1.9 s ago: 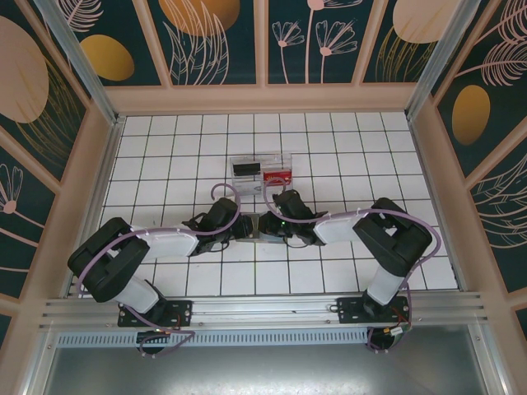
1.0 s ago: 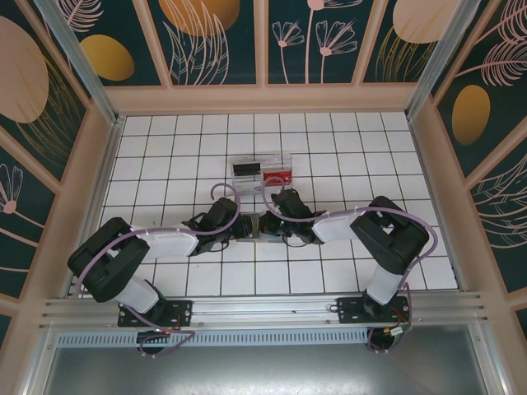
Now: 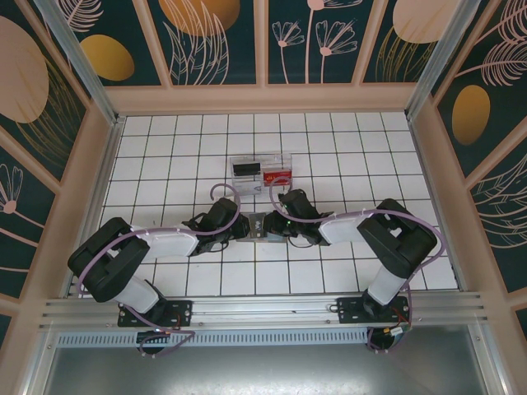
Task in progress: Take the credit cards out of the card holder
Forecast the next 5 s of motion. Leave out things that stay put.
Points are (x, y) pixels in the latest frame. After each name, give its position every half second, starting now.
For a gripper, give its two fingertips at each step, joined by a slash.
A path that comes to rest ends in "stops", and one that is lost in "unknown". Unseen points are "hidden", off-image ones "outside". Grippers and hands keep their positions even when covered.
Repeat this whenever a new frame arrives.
black credit card: (258, 225) (261, 225) (272, 219) (266, 205) (260, 191) hidden hidden hidden hidden hidden hidden
robot's left gripper: (244, 224)/(247, 224) (243, 225)/(247, 224) (242, 224)/(246, 224) (223, 213)/(242, 209) (208, 217)/(231, 211) (196, 220)/(218, 214) (191, 221)/(213, 215) stops
robot's right gripper: (264, 223)/(267, 224) (269, 223)/(269, 223) (278, 217)/(278, 217) (272, 199)/(272, 199) (260, 179)/(261, 179) (256, 175)/(256, 175) (248, 169)/(248, 169) (251, 171)/(251, 170) (248, 168)/(248, 168) (246, 169)/(246, 169) (250, 166)/(251, 161)

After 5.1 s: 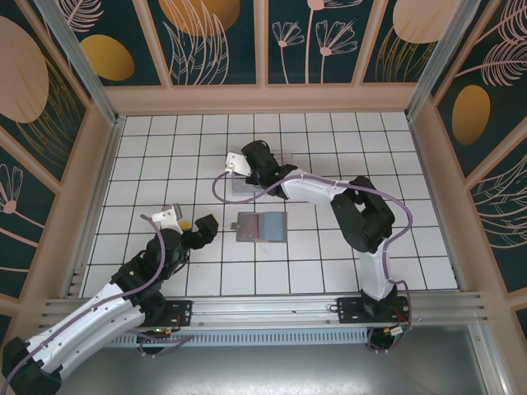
robot's left gripper: (189, 222)/(212, 216) (189, 222)/(212, 216) (203, 225)/(222, 221) (224, 223)/(236, 220) (235, 225)/(247, 222) (240, 228)/(252, 226) (239, 228)/(252, 225) (239, 229)/(252, 226) (246, 229)/(259, 226) (250, 229)/(263, 227) (241, 230)/(255, 227)
robot's right gripper: (252, 164)/(253, 157) (254, 159)/(257, 151) (272, 165)/(280, 161) (291, 207)/(291, 207) (289, 219)/(289, 219) (288, 227)/(289, 227) stops

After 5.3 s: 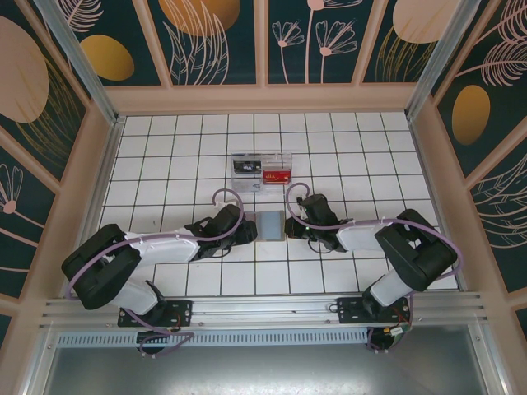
robot's left gripper: (239, 231)/(253, 229) (238, 231)/(252, 228) (242, 232)/(257, 229) (246, 229)/(264, 226) (250, 227)/(269, 225) (246, 221)/(260, 220) (234, 226)/(242, 225) (237, 229)/(244, 228) stops
robot's right gripper: (286, 226)/(287, 226) (285, 226)/(286, 226) (285, 226)/(286, 226) (285, 225)/(286, 226) (284, 225)/(286, 225) (285, 218)/(289, 219) (265, 216)/(269, 216) (260, 221)/(264, 222) (256, 223)/(259, 224) stops

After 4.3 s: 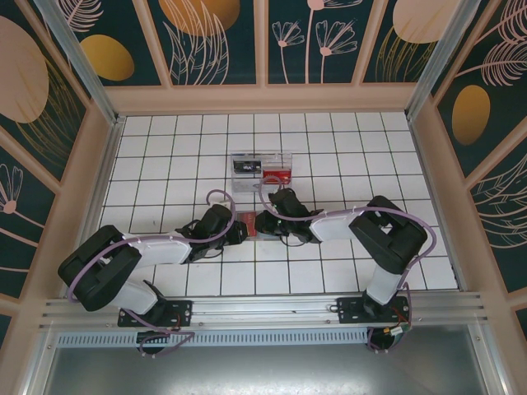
red credit card: (248, 225) (249, 224) (251, 224) (252, 224) (251, 224) (253, 223) (259, 222) (271, 216) hidden hidden hidden
robot's left gripper: (240, 230)/(245, 229) (240, 230)/(245, 229) (239, 230)/(245, 229) (239, 230)/(244, 229) (239, 230)/(244, 229) (239, 230)/(244, 229) (239, 231)/(244, 230) (238, 230)/(243, 229) (232, 219)/(246, 218) (212, 221)/(233, 221) (203, 224)/(223, 224)
robot's right gripper: (256, 224)/(259, 225) (255, 224)/(256, 224) (258, 223)/(258, 223) (259, 224)/(261, 224) (257, 224)/(260, 225) (257, 224)/(257, 224) (266, 223)/(267, 223) (277, 217)/(277, 217) (284, 188)/(285, 188) (279, 181)/(279, 181) (281, 182)/(281, 181)

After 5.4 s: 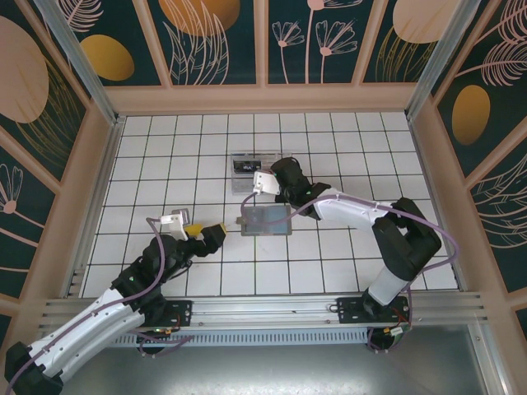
robot's left gripper: (202, 225)/(222, 224) (201, 226)/(222, 225) (201, 226)/(222, 225) (201, 226)/(222, 225) (201, 226)/(222, 225) (201, 226)/(222, 225) (201, 226)/(222, 225) (202, 230)/(225, 229) (218, 227)/(235, 224) (238, 225)/(251, 222) (246, 222)/(257, 220)
robot's right gripper: (281, 177)/(281, 176) (279, 176)/(279, 176) (280, 177)/(280, 177) (279, 175)/(279, 175) (279, 177)/(279, 177) (281, 174)/(282, 168) (280, 165)/(282, 158) (281, 152)/(290, 147) (290, 208)/(298, 207) (290, 223)/(294, 223) (287, 224)/(291, 225)

